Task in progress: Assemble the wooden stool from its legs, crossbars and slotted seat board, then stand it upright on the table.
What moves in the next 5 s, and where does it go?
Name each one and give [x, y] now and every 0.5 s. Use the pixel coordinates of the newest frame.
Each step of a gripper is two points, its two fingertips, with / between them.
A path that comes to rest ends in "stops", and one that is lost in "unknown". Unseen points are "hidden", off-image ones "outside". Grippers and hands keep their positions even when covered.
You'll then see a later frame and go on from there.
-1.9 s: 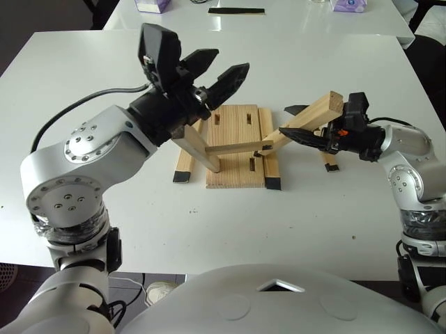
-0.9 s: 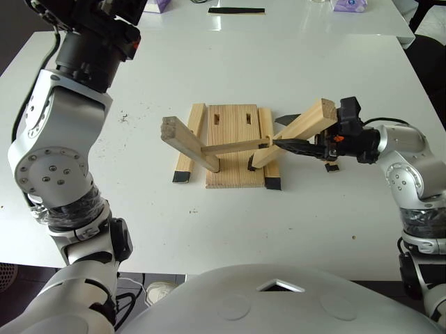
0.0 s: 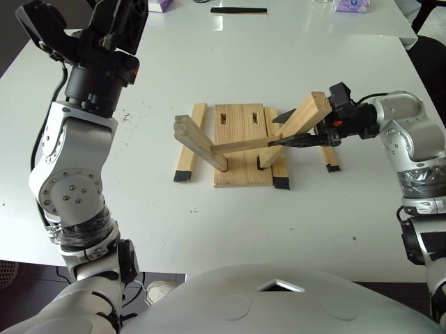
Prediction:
slotted wooden seat board: [242, 145] [238, 134] [238, 134] [238, 134] [238, 134] [237, 134] [235, 133] [233, 133] stops
wooden leg with whitish end: [201, 145] [197, 127] [195, 126] [192, 125] [190, 125] [191, 123] [188, 123] [186, 123] stops
wooden leg with black tip: [294, 131] [282, 128] [279, 127] [277, 124] [275, 122] [275, 124] [272, 123] [269, 121] [268, 121] [269, 119] [268, 117]
thin wooden crossbar: [245, 145] [238, 132] [236, 131] [233, 130] [231, 129] [232, 129] [229, 129] [227, 128] stops
left gripper: [124, 0]/[148, 0] [146, 0]/[168, 0] [242, 54]/[262, 63] [248, 116]/[252, 118] [249, 115]/[253, 117] outside [236, 85]/[240, 87] [247, 112]/[250, 114] [241, 103]/[244, 105] [241, 109]/[245, 111] [242, 111]/[246, 113]
right gripper: [268, 143]/[272, 121] [261, 137]/[262, 116] [259, 135]/[260, 115] [255, 131]/[256, 113] [253, 131]/[254, 112] [254, 131]/[255, 113] [252, 130]/[253, 112] [249, 130]/[250, 110] [248, 128]/[249, 109] stops

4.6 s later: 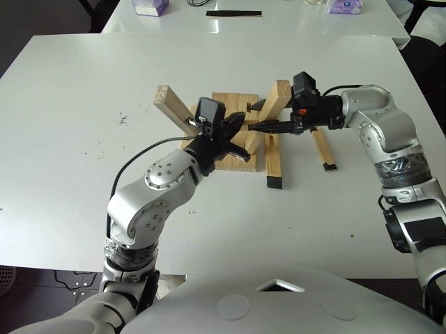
slotted wooden seat board: [233, 131] [233, 129] [237, 130] [240, 131] [242, 132] [240, 134] [239, 135] [237, 136] [233, 136] [247, 128] [236, 127]
wooden leg with whitish end: [185, 120] [185, 120] [190, 121] [196, 123] [200, 125] [199, 125] [198, 126] [194, 127] [190, 126] [207, 109] [185, 87]
wooden leg with black tip: [269, 118] [268, 116] [274, 117] [280, 119] [284, 120] [283, 122] [282, 124] [279, 126] [274, 125] [284, 118] [236, 122]
thin wooden crossbar: [226, 126] [226, 125] [232, 126] [237, 128] [241, 129] [240, 131] [238, 132] [236, 133] [231, 133] [245, 120] [211, 110]
wooden leg with black tip: [190, 143] [190, 143] [190, 143] [190, 143] [190, 143] [190, 143] [190, 143] [190, 143] [190, 143] [187, 143] [141, 129]
left gripper: [242, 111]/[245, 113] [242, 111]/[246, 113] [222, 111]/[225, 113] [201, 110]/[205, 112] [182, 110]/[186, 112] [170, 111]/[174, 113] [158, 113]/[162, 114] [169, 88]/[173, 88] [104, 111]/[108, 111] [194, 110]/[198, 111] [195, 110]/[199, 110]
right gripper: [248, 127]/[249, 108] [247, 125]/[248, 106] [253, 126]/[254, 107] [259, 128]/[260, 108] [267, 128]/[268, 109] [280, 123]/[286, 109] [293, 119]/[304, 109] [295, 98]/[307, 95] [352, 93]/[356, 93] [300, 102]/[305, 101] [261, 117]/[265, 115]

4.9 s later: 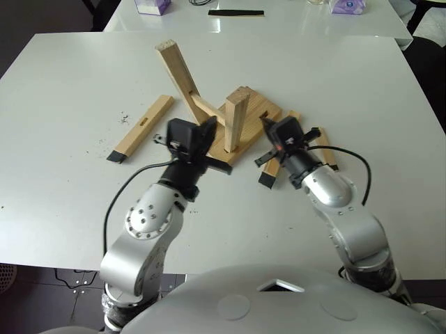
slotted wooden seat board: [236, 127] [236, 127] [236, 127] [241, 127] [246, 127] [247, 126] [245, 125] [245, 125] [241, 127] stops
wooden leg with whitish end: [185, 87] [185, 87] [185, 87] [195, 95] [204, 102] [205, 104] [200, 102] [205, 106] [201, 110] stops
wooden leg with black tip: [236, 122] [236, 122] [236, 122] [256, 120] [277, 117] [281, 115] [275, 113] [282, 114] [279, 115] stops
thin wooden crossbar: [210, 110] [211, 110] [210, 110] [225, 113] [239, 117] [242, 117] [237, 115] [242, 118] [239, 120] stops
left gripper: [213, 116]/[217, 117] [125, 83]/[130, 83] [155, 65]/[159, 67] [160, 74]/[164, 76] [165, 84]/[169, 86] [174, 87]/[178, 89] [186, 86]/[190, 88] [191, 93]/[195, 95] [178, 97]/[182, 99] [164, 60]/[169, 61] [168, 0]/[174, 0]
right gripper: [261, 118]/[265, 116] [261, 111]/[263, 108] [254, 142]/[254, 138] [270, 145]/[271, 142] [287, 148]/[288, 145] [291, 131]/[293, 128] [286, 99]/[291, 97] [286, 118]/[289, 115] [291, 110]/[294, 108] [291, 63]/[295, 62] [280, 0]/[285, 0]

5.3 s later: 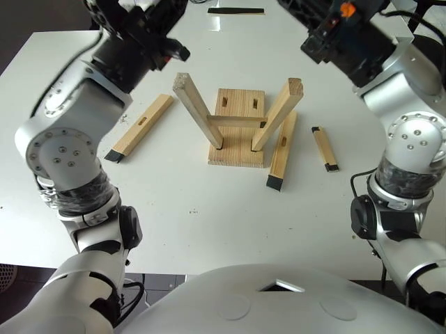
slotted wooden seat board: [239, 127] [239, 127] [238, 125] [236, 127] [225, 135] [213, 136] [211, 136] [211, 136] [212, 135] [217, 137] [221, 138]
wooden leg with whitish end: [199, 113] [200, 113] [200, 113] [193, 112] [163, 104] [147, 93] [144, 91] [144, 91] [149, 85] [170, 75] [190, 66]
wooden leg with black tip: [277, 116] [278, 117] [278, 115] [268, 118] [223, 136] [184, 137] [176, 137] [176, 137] [169, 132] [158, 123] [156, 108]
thin wooden crossbar: [238, 122] [238, 123] [238, 122] [231, 122] [195, 126] [169, 117] [164, 115] [164, 115] [163, 110] [171, 102] [179, 94]
left gripper: [185, 0]/[191, 0] [197, 22]/[201, 25] [180, 41]/[185, 43] [182, 138]/[185, 141] [192, 138]/[194, 141] [155, 129]/[158, 131] [159, 147]/[162, 149] [174, 172]/[176, 174] [174, 166]/[176, 168] [167, 151]/[169, 155] [157, 130]/[159, 133]
right gripper: [270, 0]/[275, 0] [249, 46]/[252, 42] [263, 51]/[265, 48] [259, 125]/[260, 123] [231, 148]/[231, 144] [249, 107]/[250, 104] [255, 109]/[256, 107] [258, 122]/[259, 120] [259, 124]/[260, 121] [263, 147]/[263, 144] [257, 153]/[258, 150]

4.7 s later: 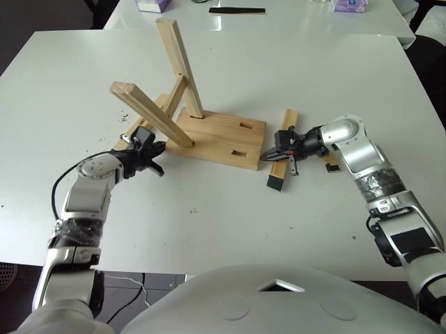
wooden leg with whitish end: [180, 70] [197, 64] [193, 67] [190, 70] stops
wooden leg with black tip: [153, 115] [158, 104] [195, 91] [231, 78] [253, 71] stops
thin wooden crossbar: [174, 97] [182, 91] [197, 87] [212, 82] [221, 80] stops
thin wooden crossbar: [325, 149] [325, 149] [325, 149] [325, 149] [325, 149] [325, 149] [325, 149] [325, 149] [325, 149] [343, 112] [378, 42]
left gripper: [164, 142]/[167, 145] [152, 122]/[155, 125] [168, 130]/[171, 133] [184, 139]/[186, 142] [193, 143]/[195, 146] [164, 124]/[167, 126] [121, 102]/[125, 102] [117, 111]/[122, 111] [119, 112]/[123, 112] [108, 103]/[113, 103] [104, 69]/[112, 69]
right gripper: [260, 159]/[261, 156] [255, 149]/[256, 146] [253, 151]/[254, 149] [251, 154]/[252, 151] [250, 152]/[251, 150] [281, 129]/[283, 127] [324, 120]/[333, 117] [318, 153]/[335, 150] [319, 160]/[335, 158] [338, 126]/[350, 126] [356, 47]/[369, 48]

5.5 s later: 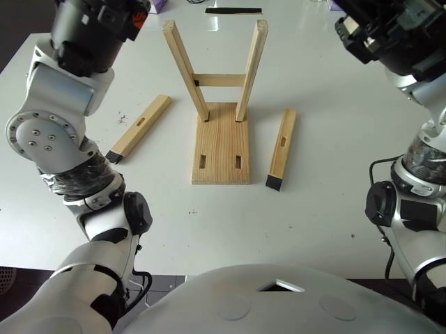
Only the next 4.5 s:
wooden leg with black tip: [139, 129] [139, 129] [139, 129] [139, 129] [139, 129] [142, 127] [150, 129] [161, 133] [167, 135] [167, 135]
thin wooden crossbar: hidden hidden hidden [245, 27] [238, 35] [155, 64] [111, 87] [127, 97] [144, 105] [151, 109]
left gripper: [164, 0]/[183, 0] [189, 0]/[204, 0] [204, 0]/[215, 0] [210, 0]/[218, 1] [208, 0]/[216, 3] [140, 37]/[152, 42] [107, 68]/[119, 75] [124, 78]/[134, 87] [145, 88]/[153, 98] [154, 93]/[161, 105]
right gripper: [310, 0]/[323, 0] [293, 0]/[301, 0] [282, 31]/[287, 21] [277, 63]/[280, 45] [278, 63]/[280, 42] [296, 41]/[313, 31] [312, 25]/[338, 23] [320, 21]/[345, 21] [321, 18]/[346, 19] [316, 23]/[340, 23]

